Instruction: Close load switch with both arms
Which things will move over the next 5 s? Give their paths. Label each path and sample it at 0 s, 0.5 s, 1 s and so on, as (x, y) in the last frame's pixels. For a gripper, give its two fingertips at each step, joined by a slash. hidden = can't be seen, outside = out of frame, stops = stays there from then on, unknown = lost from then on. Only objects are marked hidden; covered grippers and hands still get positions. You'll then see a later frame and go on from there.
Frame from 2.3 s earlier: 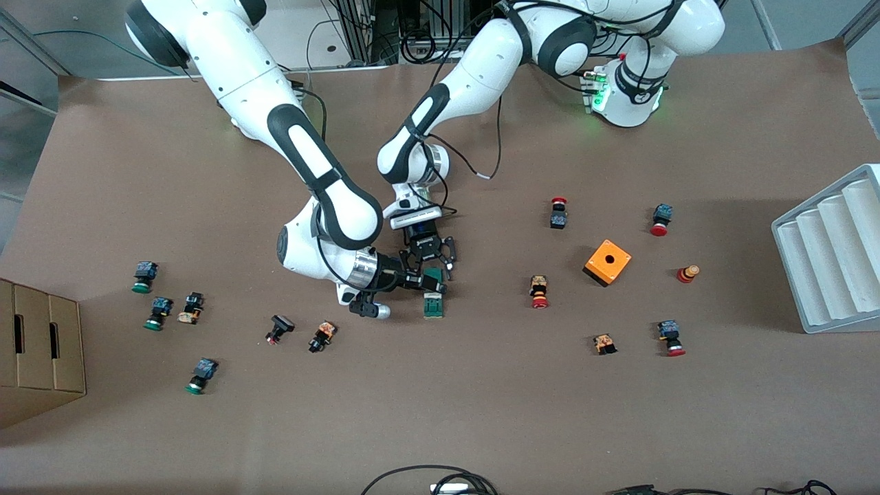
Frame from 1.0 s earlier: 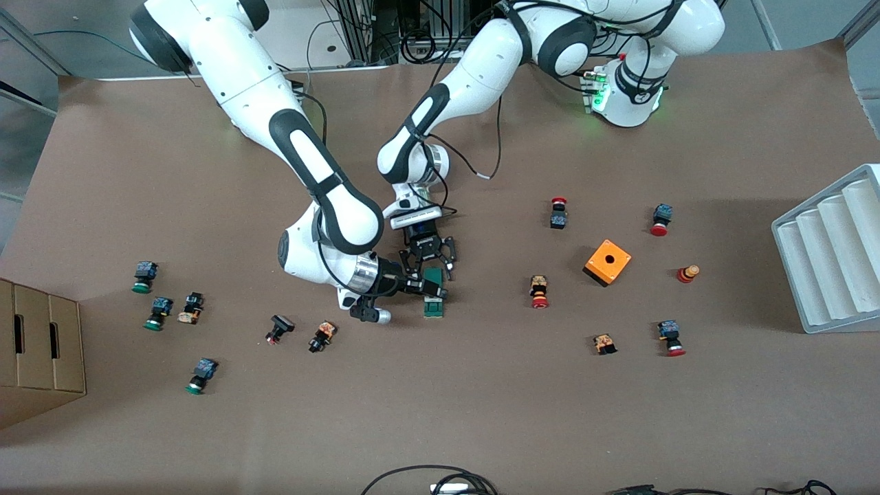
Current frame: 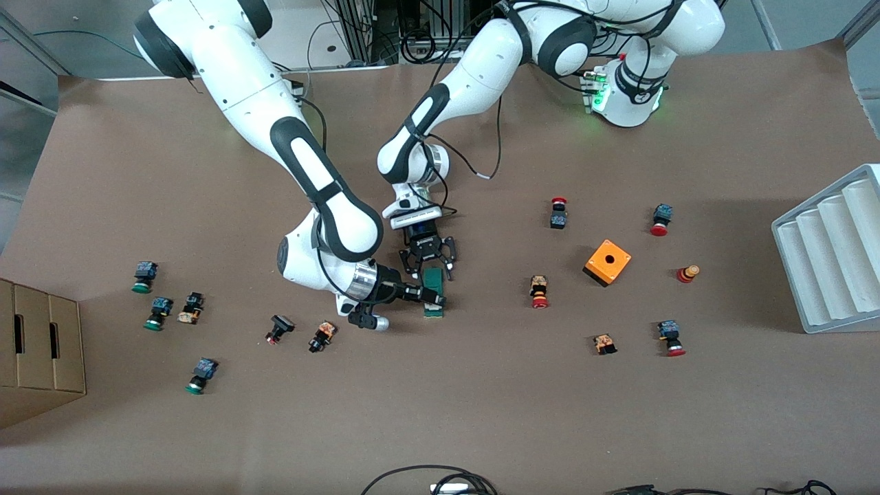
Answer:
robot's right gripper: (433, 300)/(445, 302) (433, 303)/(445, 304) (435, 307)/(447, 309) (434, 311)/(445, 313) (434, 312)/(445, 313) (434, 312)/(445, 314) (434, 314)/(445, 315) (434, 313)/(448, 316) (433, 311)/(454, 315) (432, 304)/(456, 308) (393, 295)/(423, 295)

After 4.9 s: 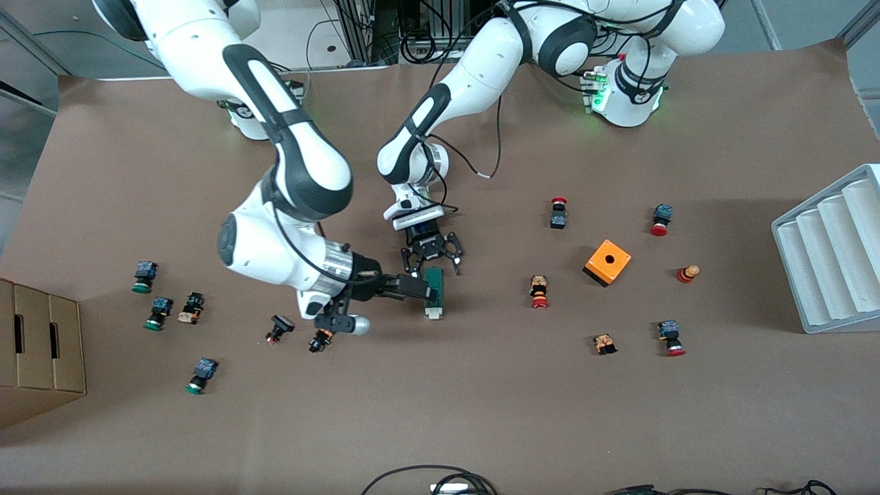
robot's left gripper: (426, 287)/(458, 276) (426, 284)/(458, 271) (417, 276)/(451, 262) (423, 282)/(459, 263) (451, 305)/(488, 283) (484, 314)/(522, 289) (530, 313)/(575, 286) (576, 301)/(629, 276) (632, 285)/(686, 258) (723, 256)/(777, 230) (742, 207)/(802, 189)
robot's right gripper: (406, 295)/(435, 296) (338, 292)/(373, 287) (271, 290)/(315, 283) (207, 291)/(254, 287) (149, 290)/(196, 287) (137, 289)/(184, 285) (140, 288)/(188, 283) (132, 282)/(181, 276) (123, 268)/(174, 261) (119, 267)/(170, 261) (114, 262)/(164, 257)

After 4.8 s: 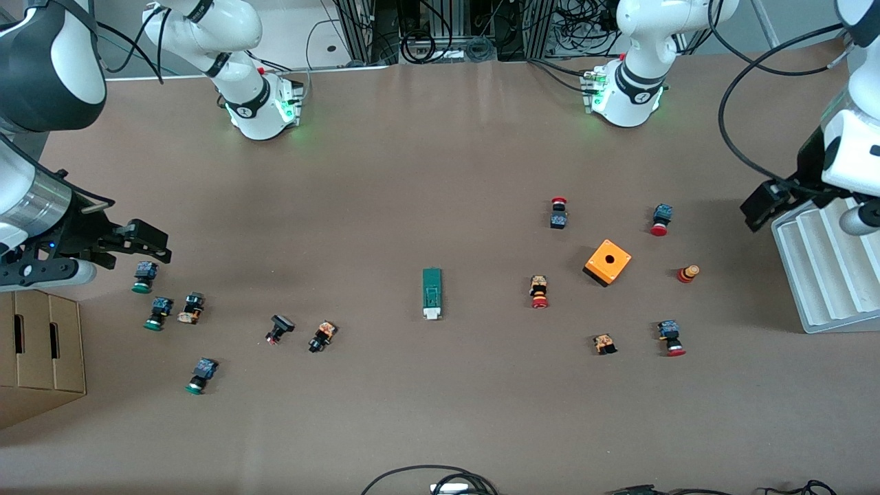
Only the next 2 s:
robot's left gripper: (752, 224)/(812, 203) (718, 198)/(775, 186) (731, 214)/(785, 204) stops
robot's right gripper: (117, 263)/(167, 257) (108, 262)/(159, 258) (92, 258)/(142, 256) stops

